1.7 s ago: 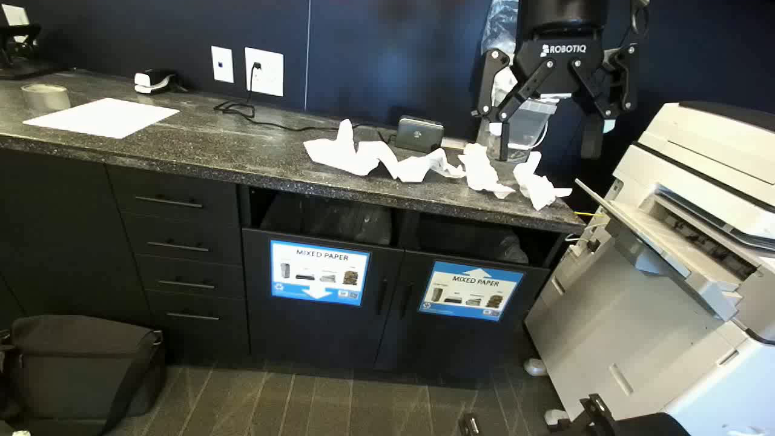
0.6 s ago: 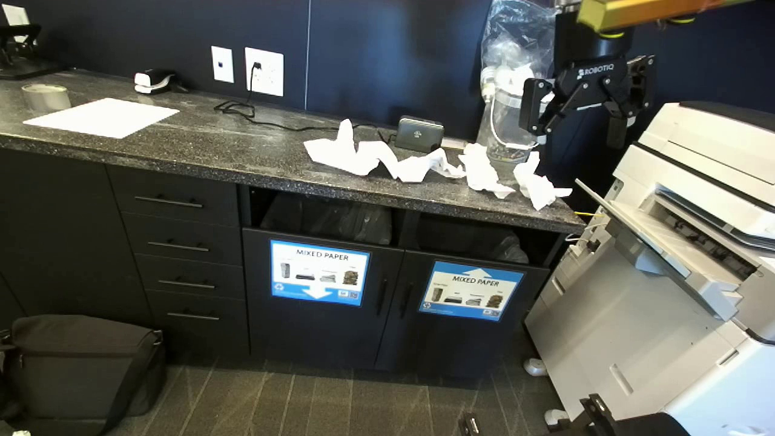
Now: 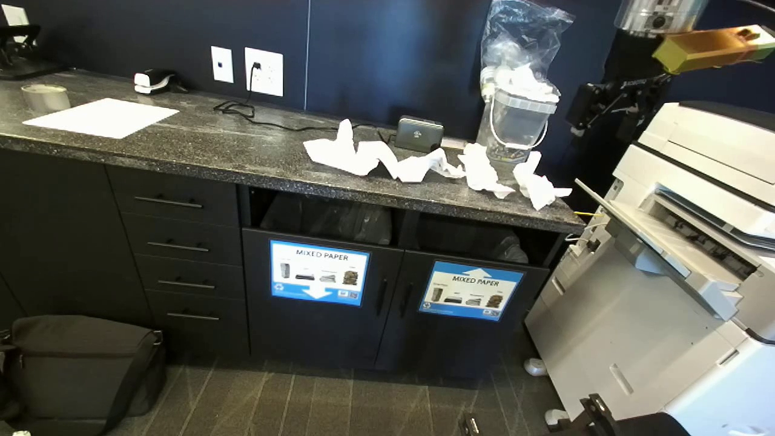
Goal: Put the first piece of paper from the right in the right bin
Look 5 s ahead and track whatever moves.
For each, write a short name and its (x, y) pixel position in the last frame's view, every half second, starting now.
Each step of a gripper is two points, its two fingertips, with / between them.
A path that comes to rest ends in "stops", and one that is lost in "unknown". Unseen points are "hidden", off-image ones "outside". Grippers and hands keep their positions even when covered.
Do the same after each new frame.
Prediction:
gripper: (621, 137)/(579, 147) (580, 141)/(546, 146) (562, 162)/(531, 165) (558, 173)/(529, 174) (550, 170)/(522, 172) (543, 176)/(516, 178) (551, 183)/(523, 184) (553, 182)/(526, 184) (551, 183)/(524, 184) (546, 185)/(527, 186) (539, 188)/(536, 188)

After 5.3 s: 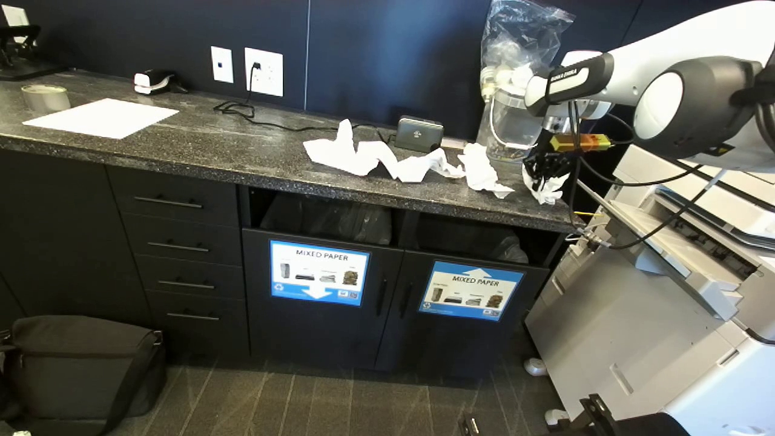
crumpled white paper: (544, 183) (548, 186) (550, 194) (549, 203) (544, 230) (527, 255) (523, 277) (514, 258) (508, 263) (503, 264) (497, 253)
gripper: (541, 189)/(537, 189) (544, 193)/(541, 193) (544, 204)/(540, 204) (539, 214)/(536, 214) (537, 227)/(533, 226) (534, 252)/(530, 252) (534, 281)/(530, 280) (523, 262)/(519, 262) (510, 269)/(506, 268) (501, 270)/(497, 270) (499, 254)/(495, 253)

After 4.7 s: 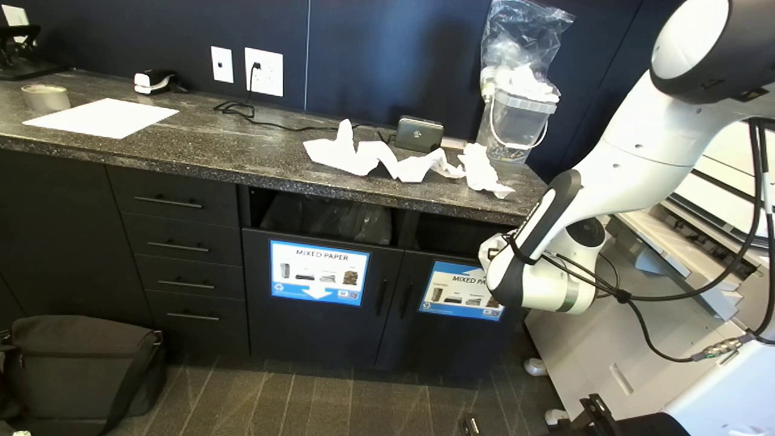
crumpled white paper: (500, 260) (494, 247) (488, 240) (483, 239) hidden hidden hidden hidden hidden hidden hidden
gripper: (500, 263)/(496, 263) (497, 247)/(493, 247) (492, 236)/(488, 236) (488, 238)/(485, 237) (485, 237)/(481, 236) (485, 237)/(480, 236) (493, 239)/(473, 235) (494, 245)/(467, 238) (494, 252)/(466, 245) (500, 257)/(470, 251) (504, 257)/(473, 252)

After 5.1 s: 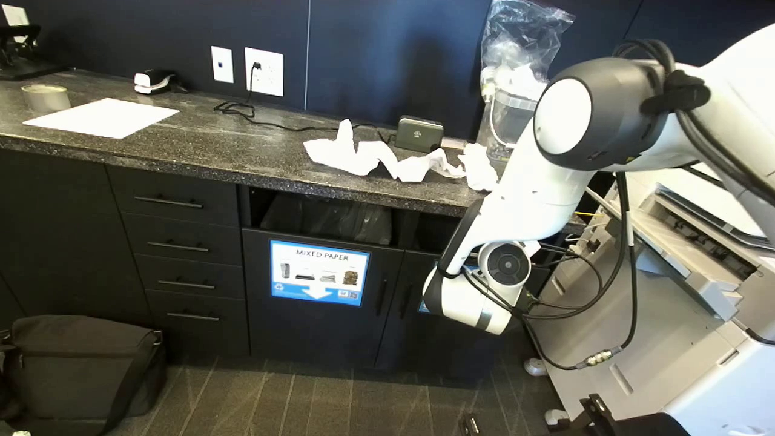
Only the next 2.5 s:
gripper: (505, 257)/(473, 253) (513, 262)/(477, 261) (539, 270)/(502, 271) (586, 289)/(551, 299) (585, 271)/(557, 293) (575, 255)/(553, 277)

